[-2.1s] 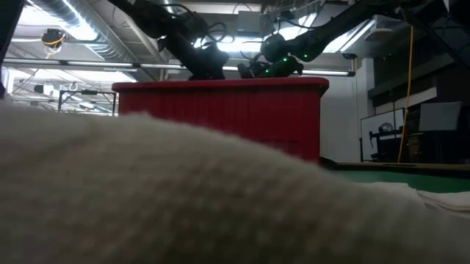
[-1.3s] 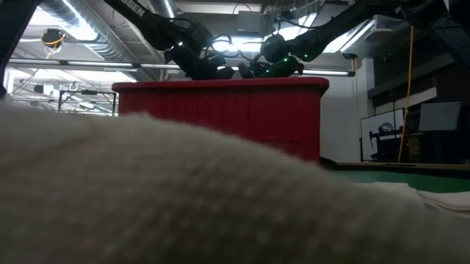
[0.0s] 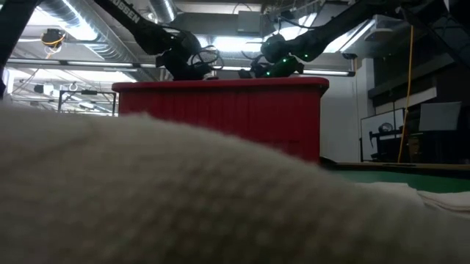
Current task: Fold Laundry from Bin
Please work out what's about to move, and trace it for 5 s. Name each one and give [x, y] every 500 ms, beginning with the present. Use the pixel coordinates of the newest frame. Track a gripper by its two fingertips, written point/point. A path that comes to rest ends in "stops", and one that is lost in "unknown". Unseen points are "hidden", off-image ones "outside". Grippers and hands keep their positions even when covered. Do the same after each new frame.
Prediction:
left gripper: [200, 109]/[209, 107] [187, 111]/[195, 109] [186, 111]/[195, 109] [189, 110]/[198, 108] [210, 105]/[219, 102] [231, 99]/[239, 96] [234, 99]/[242, 96] [234, 99]/[242, 96] [234, 99]/[242, 96] [232, 99]/[241, 96] [226, 99]/[235, 96]
right gripper: [250, 98]/[242, 95] [263, 104]/[254, 101] [263, 104]/[254, 101] [263, 104]/[254, 101] [264, 101]/[255, 98] [264, 98]/[256, 95] [261, 95]/[253, 92] [261, 96]/[253, 93] [261, 96]/[253, 93] [258, 96]/[250, 92] [243, 94]/[236, 89]

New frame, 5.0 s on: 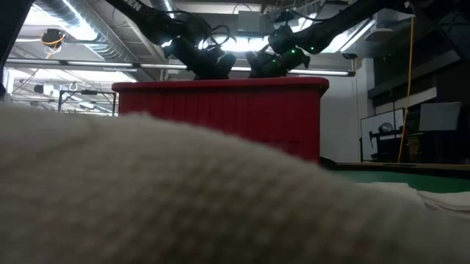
left gripper: [226, 99]/[235, 96] [226, 99]/[235, 96] [225, 99]/[234, 96] [220, 102]/[229, 99] [211, 105]/[219, 103] [199, 109]/[208, 107] [187, 112]/[196, 110] [178, 114]/[187, 112] [174, 111]/[183, 110] [170, 109]/[180, 108] [200, 102]/[209, 100]
right gripper: [244, 94]/[236, 89] [237, 91]/[230, 87] [235, 90]/[228, 86] [234, 90]/[227, 86] [234, 90]/[227, 86] [245, 102]/[237, 98] [256, 114]/[247, 110] [263, 122]/[254, 119] [263, 122]/[254, 119] [263, 122]/[254, 119] [262, 108]/[253, 105]

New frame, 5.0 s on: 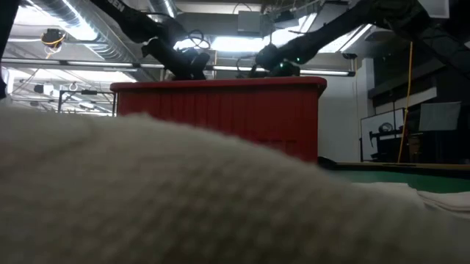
left gripper: [203, 102]/[211, 99] [191, 106]/[200, 103] [166, 116]/[175, 114] [173, 114]/[182, 111] [186, 108]/[194, 105] [181, 117]/[189, 115] outside outside outside outside outside
right gripper: [261, 107]/[253, 104] [264, 107]/[256, 104] [254, 120]/[245, 117] [264, 109]/[256, 106] [253, 104]/[244, 101] [260, 120]/[251, 117] outside outside outside outside [378, 52]/[352, 8]

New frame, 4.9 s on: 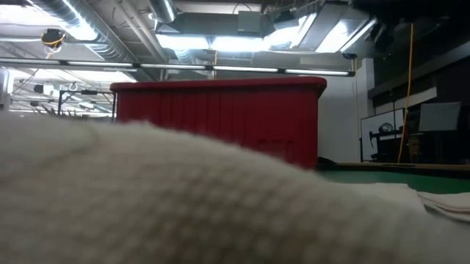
left gripper: outside outside outside outside [79, 32]/[92, 1] [92, 67]/[111, 37] [97, 80]/[119, 48] [99, 86]/[123, 52] [99, 88]/[125, 58] [99, 89]/[126, 60] [99, 84]/[115, 50]
right gripper: [377, 48]/[350, 4] [382, 65]/[361, 24] [386, 60]/[366, 15] [386, 59]/[363, 12] [386, 59]/[362, 13] [393, 55]/[376, 9] [397, 74]/[381, 31] [398, 98]/[382, 61] [398, 102]/[376, 70] [397, 102]/[372, 72] [395, 99]/[379, 65]

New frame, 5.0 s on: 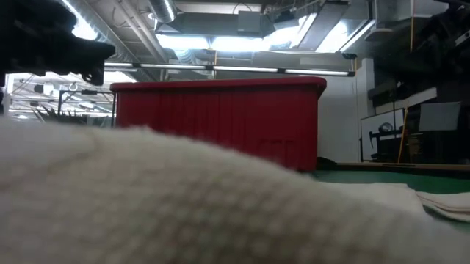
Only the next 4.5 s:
left gripper: [99, 84]/[115, 50] [98, 82]/[111, 45] [98, 82]/[111, 45] [98, 82]/[111, 45] [98, 82]/[111, 45] [98, 83]/[115, 48] [98, 84]/[117, 50] [96, 89]/[122, 59] [95, 90]/[125, 63] [95, 90]/[125, 63]

